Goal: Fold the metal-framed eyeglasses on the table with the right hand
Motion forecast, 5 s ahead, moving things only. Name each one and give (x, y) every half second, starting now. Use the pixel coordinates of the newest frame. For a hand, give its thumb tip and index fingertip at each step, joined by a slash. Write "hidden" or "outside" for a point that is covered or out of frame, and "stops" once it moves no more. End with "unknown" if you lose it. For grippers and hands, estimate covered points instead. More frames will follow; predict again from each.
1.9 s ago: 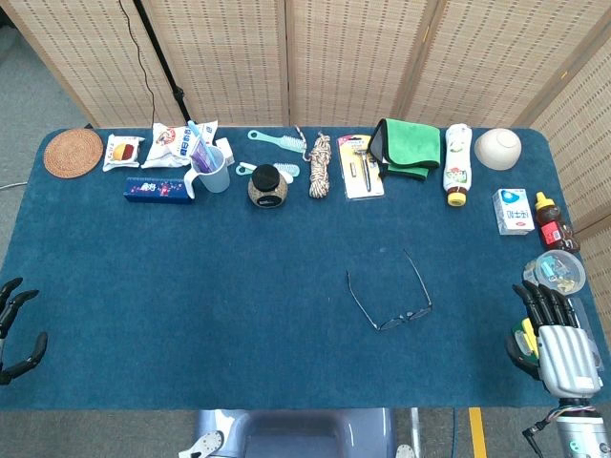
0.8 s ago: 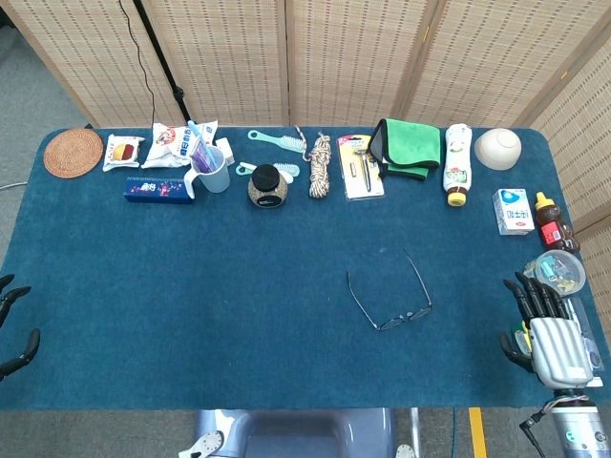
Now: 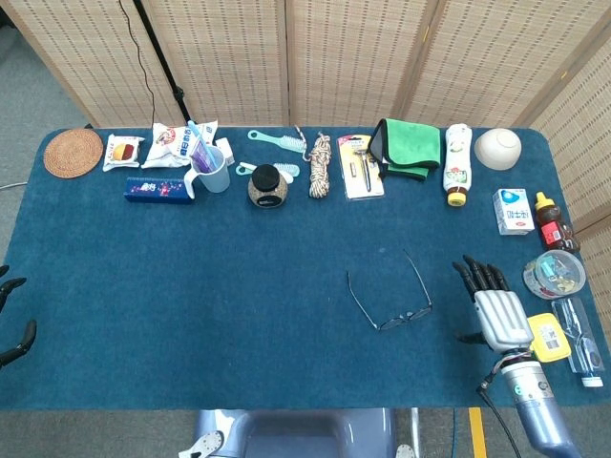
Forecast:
metal-framed eyeglasses: (392, 300) (392, 300) (392, 298) (388, 292) (384, 290) (383, 289) (383, 289) (383, 289) (381, 292) (380, 291) (384, 287)
left robot hand: (33, 321)/(26, 280) (25, 322)/(16, 281) (22, 322)/(12, 281) (24, 321)/(16, 280) (26, 320)/(18, 279) (27, 319)/(18, 278) (24, 319)/(16, 278) (25, 318)/(16, 278) (21, 319)/(12, 279) stops
right robot hand: (457, 338)/(453, 263) (429, 333)/(423, 266) (422, 318)/(416, 258) (417, 306)/(412, 247) (418, 304)/(408, 252) (415, 304)/(406, 258) (411, 303)/(403, 260) (411, 302)/(404, 261) (405, 302)/(399, 264) (402, 299)/(400, 269) (403, 293)/(404, 269)

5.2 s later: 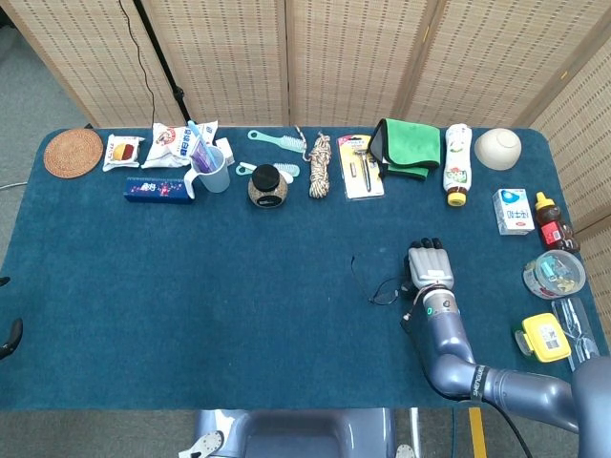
metal-framed eyeglasses: (387, 285) (400, 293) stops
right robot hand: (403, 290)/(406, 268) (405, 290)/(406, 258) (410, 289)/(409, 239) (404, 290)/(403, 230) (383, 295)/(382, 239) (360, 336)/(345, 272) (346, 364)/(328, 301) (343, 373)/(334, 324) (350, 367)/(346, 326) (359, 355)/(357, 321) (364, 336)/(366, 307)

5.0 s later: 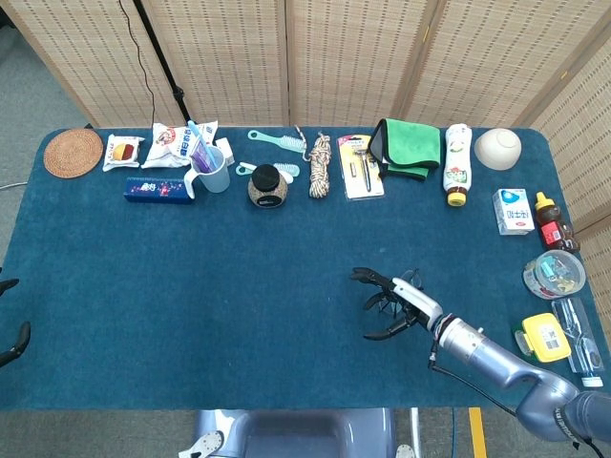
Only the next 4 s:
left robot hand: (28, 323)/(18, 281) (26, 323)/(17, 281) (24, 323)/(15, 280) (23, 323)/(13, 280) (19, 323)/(8, 280) (15, 324)/(3, 281) (15, 327)/(4, 284) (21, 333)/(11, 290) (26, 336)/(16, 297)
right robot hand: (364, 337)/(365, 308) (374, 318)/(377, 297) (376, 316)/(388, 296) (377, 318)/(394, 298) (380, 317)/(395, 299) (382, 317)/(400, 299) (393, 317)/(406, 289) (421, 319)/(419, 266) (466, 326)/(468, 270)

